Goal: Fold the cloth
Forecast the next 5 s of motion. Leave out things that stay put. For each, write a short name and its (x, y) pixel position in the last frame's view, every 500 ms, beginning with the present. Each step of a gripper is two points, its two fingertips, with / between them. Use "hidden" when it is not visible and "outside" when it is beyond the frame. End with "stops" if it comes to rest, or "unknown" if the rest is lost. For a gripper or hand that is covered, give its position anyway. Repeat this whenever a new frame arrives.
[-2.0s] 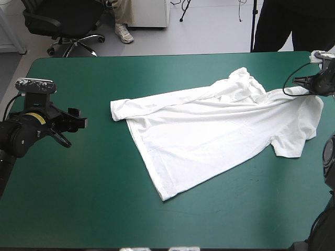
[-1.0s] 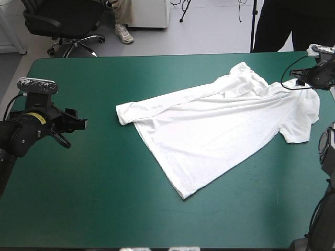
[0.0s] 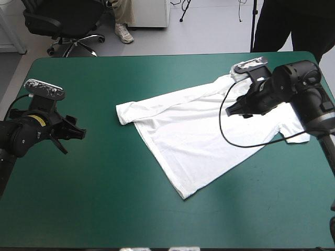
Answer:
white T-shirt: (217, 123) (217, 123) (217, 123) (218, 123) (218, 123) (218, 123) (218, 123) (218, 123) (219, 121) (224, 114) (221, 105)
left gripper: (74, 119)/(82, 132) (99, 108)/(108, 122) (115, 105)/(124, 114) (122, 114)/(128, 118) (125, 119)/(128, 121) (126, 119)/(128, 120) (126, 119)/(128, 120) (126, 119)/(128, 120) (125, 117)/(127, 118) (121, 108)/(123, 110) (116, 77)/(118, 80)
right gripper: (241, 116)/(251, 111) (222, 133)/(231, 126) (209, 141)/(216, 132) (204, 143)/(210, 131) (194, 158)/(194, 145) (185, 178)/(182, 167) (183, 192)/(181, 181) (182, 197)/(181, 189) (187, 184)/(188, 182) (204, 152)/(205, 150) (222, 106)/(224, 104)

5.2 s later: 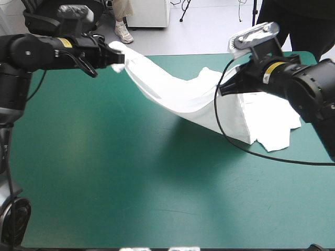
white T-shirt: (217, 100) (172, 63) (160, 73) (158, 77) (162, 75) (169, 70) (170, 94) (170, 124) (170, 142) (170, 148) (170, 148)
left gripper: (114, 55)/(116, 58) (84, 0)/(86, 2) outside outside outside (121, 48)/(124, 50) (114, 116)/(116, 118) (101, 178)/(103, 180) (96, 204)/(98, 206) (89, 186)/(95, 193) (93, 136)/(102, 146)
right gripper: (229, 82)/(231, 79) (284, 9)/(286, 6) outside outside outside (234, 71)/(236, 68) (234, 126)/(236, 124) (240, 184)/(241, 181) (242, 208)/(244, 206) (240, 188)/(250, 181) (242, 148)/(255, 140)

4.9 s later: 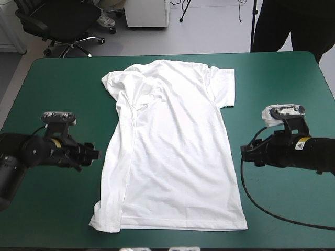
white T-shirt: (170, 148) (170, 148) (170, 148) (170, 148) (170, 148) (170, 148) (170, 147) (167, 144) (165, 140) (165, 114) (164, 97)
left gripper: (91, 146)/(100, 155) (103, 102)/(110, 114) (111, 106)/(118, 115) (119, 115)/(124, 120) (127, 124)/(129, 125) (127, 124)/(129, 125) (124, 122)/(126, 123) (114, 112)/(116, 113) (105, 96)/(107, 98) (91, 71)/(93, 73) (85, 49)/(87, 51)
right gripper: (243, 151)/(255, 142) (240, 141)/(251, 131) (239, 138)/(251, 129) (236, 127)/(246, 116) (232, 116)/(241, 104) (215, 119)/(223, 109) (214, 122)/(224, 116) (222, 115)/(227, 112) (231, 98)/(233, 96) (241, 72)/(243, 70) (243, 52)/(245, 50)

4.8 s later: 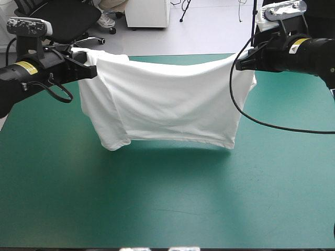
white T-shirt: (165, 99) (162, 94) (165, 63) (167, 76) (169, 113) (166, 138) (166, 145) stops
left gripper: (83, 56)/(85, 59) (87, 39)/(89, 41) (98, 22)/(100, 24) (110, 66)/(112, 68) (110, 137)/(112, 139) (104, 174)/(106, 176) (94, 152)/(100, 159) (84, 121)/(93, 132) (81, 112)/(92, 122) stops
right gripper: (246, 56)/(248, 54) (240, 45)/(242, 43) (236, 30)/(238, 27) (230, 71)/(232, 69) (231, 136)/(233, 133) (231, 169)/(233, 167) (231, 152)/(235, 144) (232, 129)/(238, 116) (233, 124)/(238, 113) (234, 128)/(237, 121) (233, 127)/(235, 125)

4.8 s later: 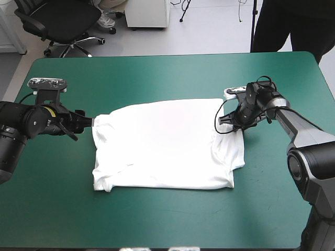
left gripper: (82, 112)/(93, 123) (82, 112)/(93, 123) (82, 112)/(93, 123) (82, 112)/(93, 123) (82, 114)/(93, 124) (82, 115)/(93, 125) (92, 141)/(96, 155) (97, 168)/(102, 182) (100, 175)/(104, 183) (104, 181)/(105, 184) (104, 181)/(105, 184)
right gripper: (235, 130)/(237, 128) (229, 121)/(231, 119) (221, 114)/(223, 112) (182, 124)/(184, 122) (180, 131)/(186, 124) (208, 112)/(213, 103) (230, 143)/(237, 130) (229, 144)/(235, 130) (226, 162)/(229, 148) (223, 179)/(223, 166) (222, 186)/(223, 175)

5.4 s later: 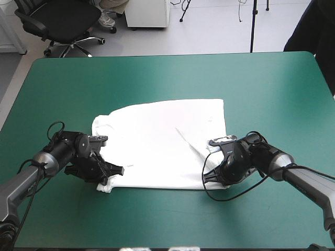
white T-shirt: (163, 145) (161, 133) (160, 126) (160, 120) (159, 115) stops
left gripper: (103, 181)/(105, 184) (101, 152)/(103, 154) (105, 135)/(110, 137) (108, 119)/(117, 121) (112, 101)/(124, 104) (122, 87)/(134, 92) (154, 99)/(161, 104) (162, 117)/(164, 119) stops
right gripper: (222, 183)/(224, 181) (220, 156)/(221, 154) (218, 138)/(222, 136) (215, 120)/(223, 118) (215, 105)/(225, 103) (219, 100)/(228, 96) (221, 97)/(230, 92) (220, 99)/(229, 95) (216, 105)/(222, 102) (211, 112)/(215, 109) (208, 117)/(210, 115)

